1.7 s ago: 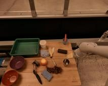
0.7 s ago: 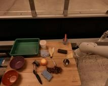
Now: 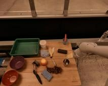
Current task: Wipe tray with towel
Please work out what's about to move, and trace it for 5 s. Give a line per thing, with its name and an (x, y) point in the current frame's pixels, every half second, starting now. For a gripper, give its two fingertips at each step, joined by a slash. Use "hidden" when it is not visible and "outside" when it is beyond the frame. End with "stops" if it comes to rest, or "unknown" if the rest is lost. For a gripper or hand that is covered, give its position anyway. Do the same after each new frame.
robot's right gripper: (67, 58)/(77, 57) (66, 56)/(76, 55) (58, 54)/(68, 52) (48, 53)/(57, 49) (47, 53)/(55, 49) (46, 56)/(54, 51) (41, 56)/(49, 51) (39, 56)/(47, 51) (39, 56)/(47, 52) (38, 57)/(46, 52) (39, 57)/(45, 53)

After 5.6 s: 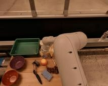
grey-blue towel: (44, 54) (44, 54) (49, 54) (46, 49) (42, 44) (37, 40) (37, 40) (39, 42) (37, 43) (32, 44) (27, 45)
robot's right gripper: (41, 56)/(42, 55) (43, 56)/(44, 56) (48, 55)/(49, 54) (47, 51)/(48, 50) (43, 44)/(43, 44) (36, 41)/(37, 40) (38, 41)/(38, 41) (41, 43)/(41, 43) (34, 42)/(35, 42) (31, 43)/(31, 42) (28, 46)/(28, 45)

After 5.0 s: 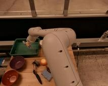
grey-blue towel: (27, 45) (25, 46) (25, 46) (26, 47) (28, 47) (30, 47) (31, 47) (32, 45) (27, 46) (26, 50) (29, 50)
robot's right gripper: (28, 46)/(28, 45) (25, 47)/(25, 47) (25, 47)/(26, 47) (27, 48)/(27, 47) (29, 48)/(29, 48) (29, 48)/(29, 48) (33, 47)/(33, 47) (32, 45)/(32, 45) (27, 46)/(27, 46) (26, 52)/(27, 51) (31, 51)/(31, 51)

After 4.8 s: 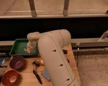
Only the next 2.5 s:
grey-blue towel: (28, 51) (30, 48) (31, 45) (27, 47) (22, 50) (29, 49)
robot's right gripper: (29, 53)/(30, 52) (33, 49)/(33, 48) (32, 46)/(32, 46) (24, 47)/(25, 47) (23, 51)/(24, 51) (31, 50)/(31, 49)

